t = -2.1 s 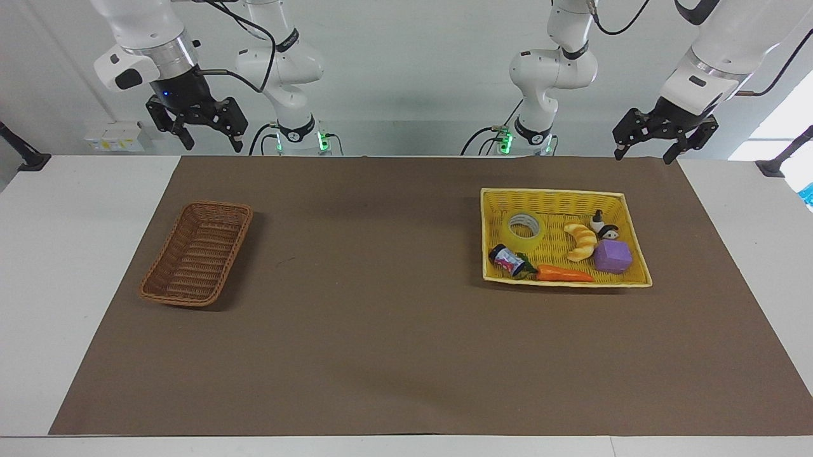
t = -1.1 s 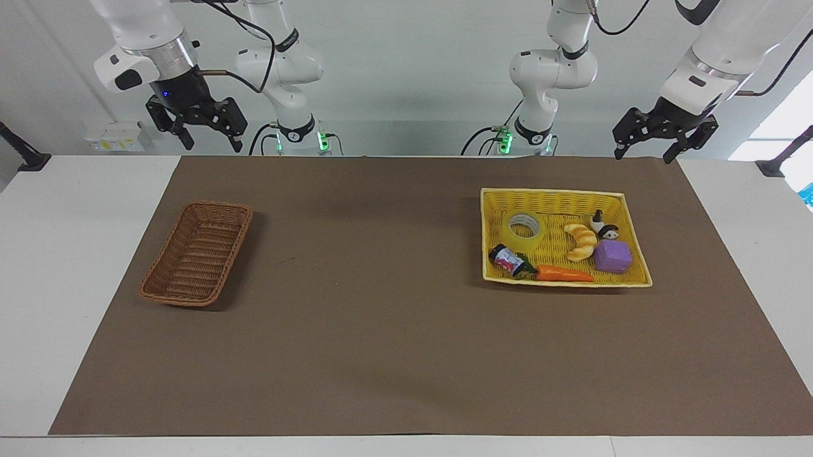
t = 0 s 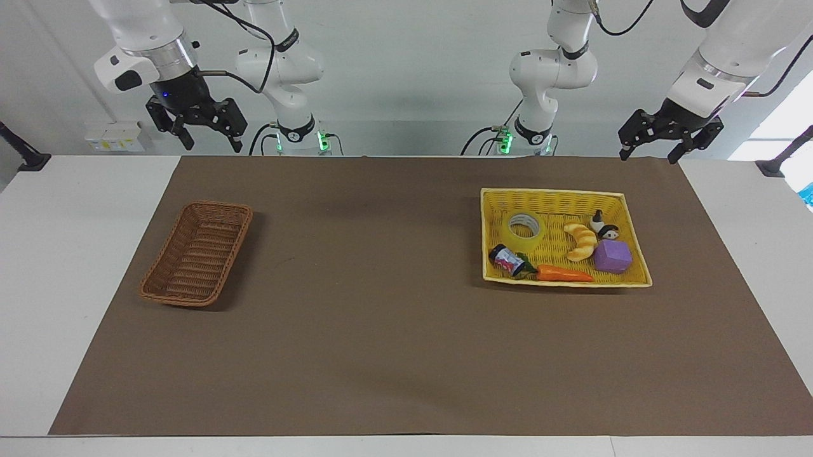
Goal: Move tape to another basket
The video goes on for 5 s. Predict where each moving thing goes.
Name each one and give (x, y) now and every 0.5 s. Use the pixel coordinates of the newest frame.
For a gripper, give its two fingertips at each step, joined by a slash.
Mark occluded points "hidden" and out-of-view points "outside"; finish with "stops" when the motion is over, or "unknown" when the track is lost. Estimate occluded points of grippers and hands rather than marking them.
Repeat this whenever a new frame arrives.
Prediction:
robot's left gripper: (627, 156)/(672, 159) (627, 156)/(672, 159) (625, 156)/(670, 159) (623, 155)/(668, 158) (620, 154)/(665, 157) (604, 167)/(647, 170) (562, 198)/(601, 200) (552, 210)/(588, 213) (535, 224)/(565, 225) (531, 232)/(539, 232) (536, 229)/(544, 228)

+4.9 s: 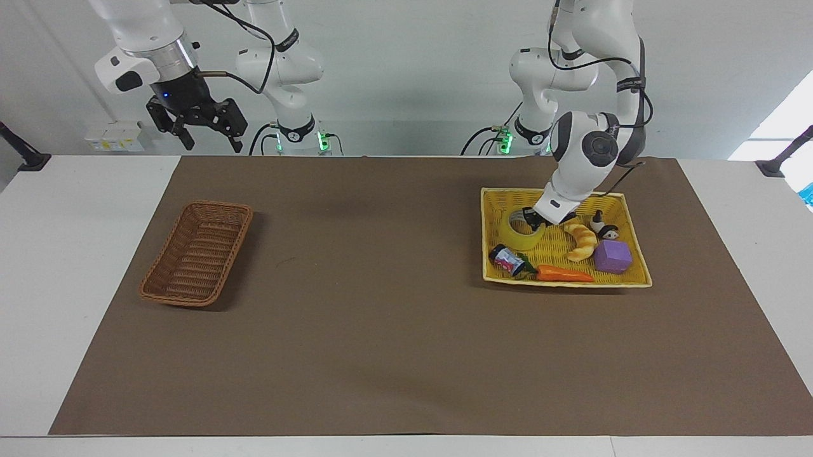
yellow tape roll: (520, 230) (533, 224) (524, 217) (480, 201) (423, 182) (390, 177) (377, 174) (374, 173) (353, 187) (297, 202) (217, 216)
robot's left gripper: (534, 230)/(542, 230) (548, 223)/(556, 223) (540, 221)/(547, 221) (494, 208)/(500, 209) (423, 184)/(430, 186) (393, 178)/(400, 181) (390, 178)/(397, 180) (388, 177)/(396, 180) (383, 169)/(407, 178) (433, 174)/(463, 183) (508, 206)/(540, 209)
robot's right gripper: (193, 146)/(238, 148) (197, 147)/(242, 148) (251, 165)/(290, 158) (339, 180)/(371, 165) (376, 176)/(400, 159) (372, 180)/(394, 162) (361, 182)/(380, 163) (370, 178)/(380, 167) (372, 177)/(376, 173) (316, 195)/(316, 195) (230, 210)/(230, 210)

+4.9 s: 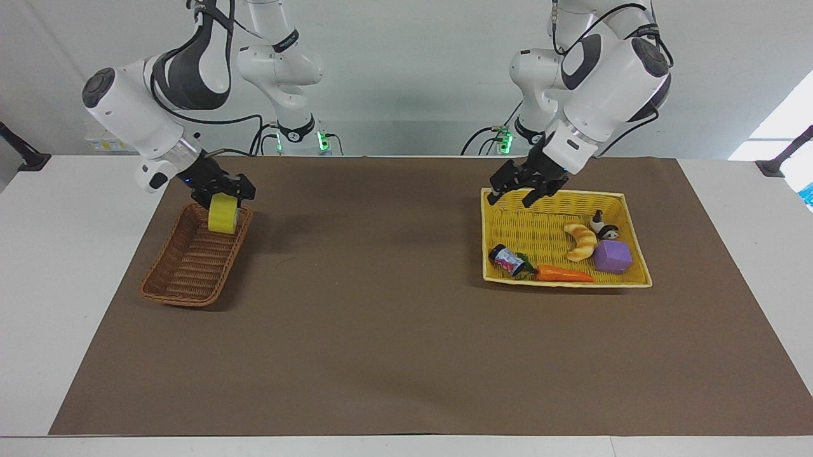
yellow tape roll: (224, 213) (171, 231) (185, 251) (186, 253) (196, 253) (205, 251) stops
robot's left gripper: (495, 202)/(527, 205) (584, 208)/(620, 210) (622, 179)/(665, 181) (628, 171)/(671, 173) stops
robot's right gripper: (241, 208)/(241, 208) (188, 227)/(188, 227) (201, 246)/(201, 246) (201, 249)/(201, 249) (202, 250)/(215, 245) (198, 250)/(233, 237) (200, 229)/(238, 221) (225, 213)/(265, 213) (218, 177)/(262, 180) (203, 147)/(250, 151) (213, 147)/(260, 149)

